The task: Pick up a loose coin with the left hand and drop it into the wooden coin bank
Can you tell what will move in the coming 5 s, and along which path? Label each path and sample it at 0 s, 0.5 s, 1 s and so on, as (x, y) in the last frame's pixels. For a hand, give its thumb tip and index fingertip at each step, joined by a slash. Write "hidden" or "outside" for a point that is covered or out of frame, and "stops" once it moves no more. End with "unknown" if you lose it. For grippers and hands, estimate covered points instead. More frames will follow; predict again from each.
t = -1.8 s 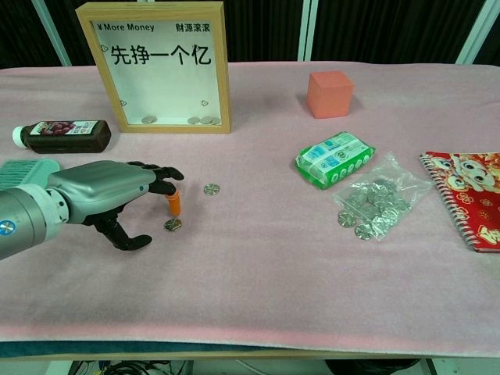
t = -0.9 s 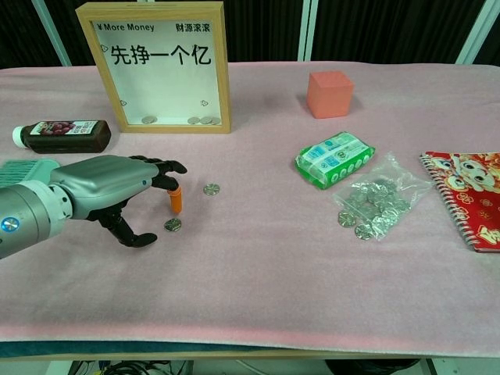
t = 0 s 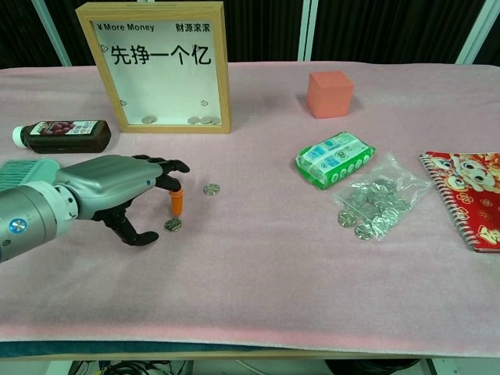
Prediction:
left robot hand: (157, 235)/(177, 215) (158, 239)/(177, 219) (158, 241)/(178, 221) (159, 239)/(175, 224) (160, 236)/(173, 226) (161, 236)/(172, 227) (162, 235)/(171, 228) (162, 233)/(170, 227) (164, 230)/(177, 218) (166, 224)/(180, 211) (168, 220)/(176, 213)

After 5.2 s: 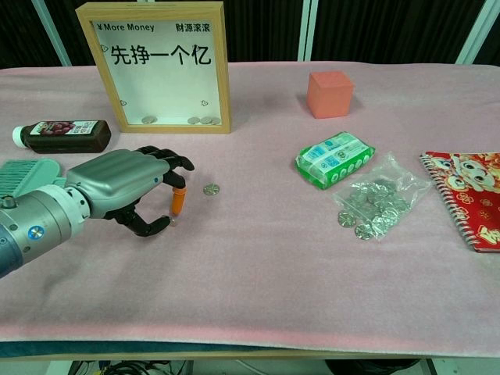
silver coin: (172, 221) (171, 221) (170, 222) (170, 221) (166, 201) (142, 121) hidden hidden hidden hidden hidden
left robot hand: (169, 220)/(176, 214) (166, 219)/(170, 216) (165, 219)/(168, 216) (166, 217)/(168, 216) (161, 198)/(163, 196) (135, 117)/(139, 113) outside outside outside outside outside

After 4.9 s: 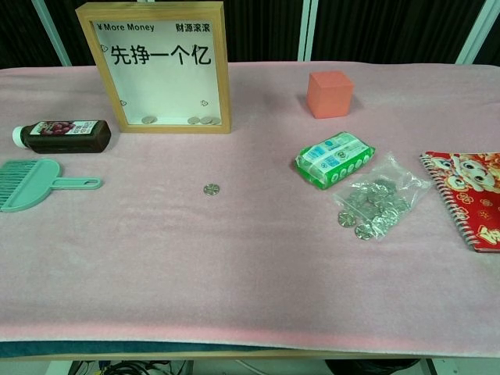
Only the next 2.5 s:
silver coin: hidden (144, 10) (156, 55) (212, 116) stops

